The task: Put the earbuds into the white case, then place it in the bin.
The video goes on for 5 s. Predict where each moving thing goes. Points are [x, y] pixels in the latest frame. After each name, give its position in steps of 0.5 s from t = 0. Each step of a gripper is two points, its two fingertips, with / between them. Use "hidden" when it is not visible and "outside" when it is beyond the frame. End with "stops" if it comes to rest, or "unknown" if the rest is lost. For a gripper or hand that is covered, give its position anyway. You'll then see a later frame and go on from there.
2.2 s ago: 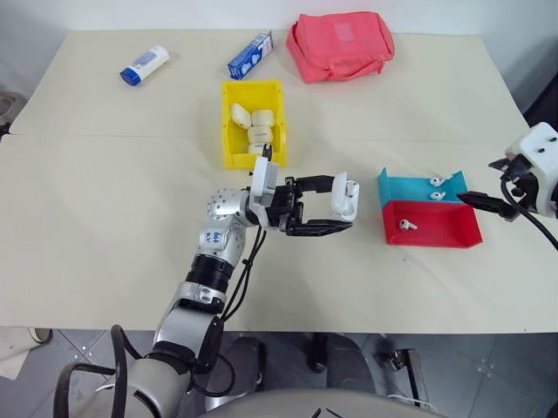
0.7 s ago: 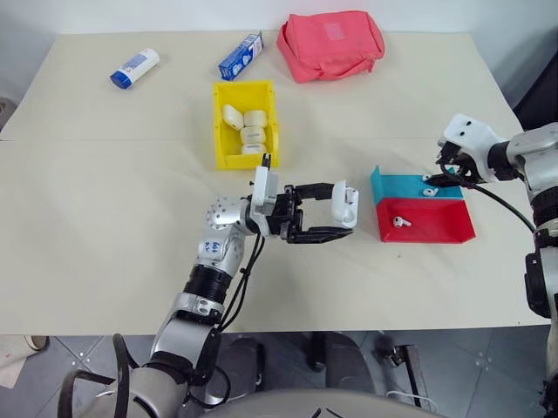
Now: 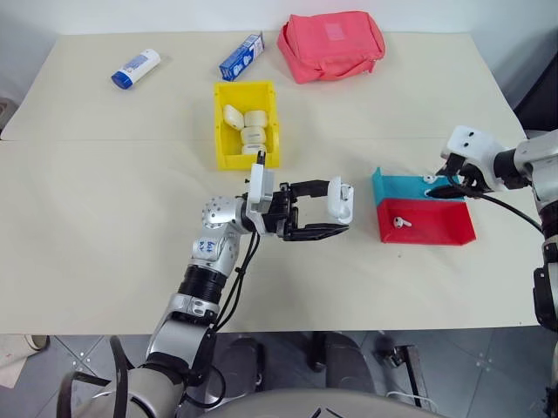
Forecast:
white earbud: [431, 192] [435, 195] [438, 195] [439, 195] [436, 196] [432, 197] [433, 199] [434, 201] stops
white earbud: [430, 179] [432, 182] [433, 184] [433, 184] [434, 184] [435, 185] hidden hidden [439, 191] stops
red and blue box: [423, 208] [424, 212] [425, 213] [425, 213] [425, 214] [425, 215] [425, 215] [425, 217] stops
right gripper: [427, 193]/[436, 175] [431, 195]/[440, 176] [438, 194]/[447, 175] [444, 192]/[452, 176] [442, 193]/[449, 178] [435, 195]/[443, 178] [427, 189]/[438, 169] [428, 196]/[439, 176] [429, 202]/[441, 183] [428, 205]/[439, 188] [429, 205]/[437, 191]

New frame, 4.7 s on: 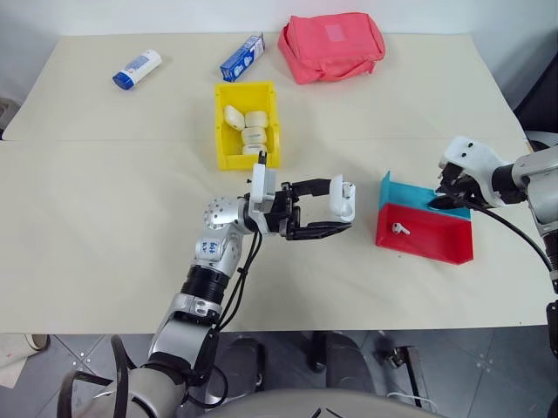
white earbud: [437, 203] [436, 204] [437, 206] [438, 206] [439, 206] [437, 204] [436, 202] [434, 202] [431, 203] [424, 194] [398, 165]
white earbud: [440, 192] [440, 192] [440, 192] [440, 192] [440, 192] [440, 192] [440, 192] [428, 183] [400, 162] [387, 150] hidden
right gripper: [428, 205]/[437, 190] [430, 205]/[438, 192] [439, 204]/[445, 191] [448, 205]/[454, 192] [445, 210]/[451, 197] [439, 208]/[444, 197] [435, 207]/[440, 198] [430, 207]/[436, 200] [428, 207]/[433, 200] [420, 200]/[425, 192] [391, 171]/[398, 163]

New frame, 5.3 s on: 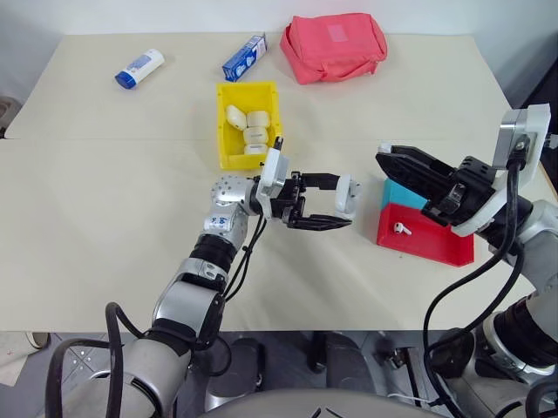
white earbud case: [347, 197] [347, 186] [350, 179] [352, 179] [347, 182] [343, 185] [341, 185] [342, 183] [340, 180] stops
white earbud: [385, 150] [373, 164] [362, 179] [357, 186] [352, 189] [349, 188] [347, 187] [348, 184] [345, 185] stops
left gripper: [352, 222]/[350, 183] [351, 211]/[349, 173] [354, 206]/[351, 167] [356, 206]/[353, 166] [351, 209]/[348, 171] [347, 211]/[345, 175] [346, 210]/[343, 174] [347, 208]/[343, 172] [345, 205]/[341, 171] stops
right gripper: [376, 156]/[384, 147] [365, 170]/[373, 164] [355, 184]/[363, 180] [350, 191]/[356, 188] [345, 195]/[350, 192] [342, 194]/[347, 192] [341, 193]/[346, 191] [342, 190]/[347, 188] [338, 190]/[344, 189] stops

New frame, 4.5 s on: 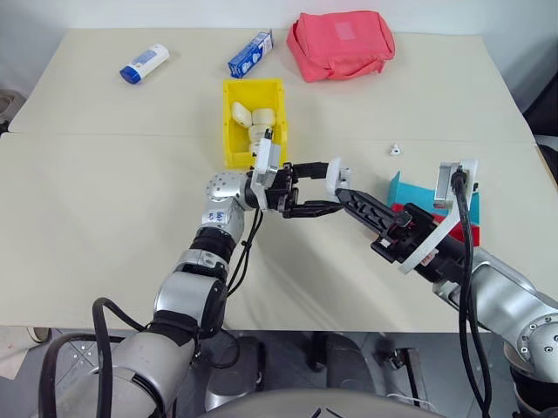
white earbud case: [338, 179] [336, 179] [334, 179] [335, 179] [338, 174] [338, 164] [332, 161] [328, 159] [335, 166] [342, 173] [330, 164]
white earbud: [343, 185] [341, 184] [340, 184] [340, 185] [342, 181] [343, 173] [337, 170] [332, 167] hidden hidden hidden
left gripper: [344, 206]/[340, 171] [342, 205]/[338, 170] [341, 205]/[336, 169] [342, 205]/[337, 169] [344, 200]/[339, 164] [346, 190]/[339, 154] [341, 187]/[333, 154] [337, 186]/[329, 153] [341, 190]/[336, 156] [345, 194]/[343, 160] [335, 182]/[329, 150]
right gripper: [336, 191]/[341, 189] [335, 189]/[340, 187] [333, 188]/[338, 186] [334, 188]/[338, 185] [335, 196]/[339, 193] [337, 213]/[341, 210] [354, 207]/[363, 201] [369, 180]/[384, 168] [360, 180]/[370, 172] [351, 180]/[356, 175] [371, 182]/[379, 173]

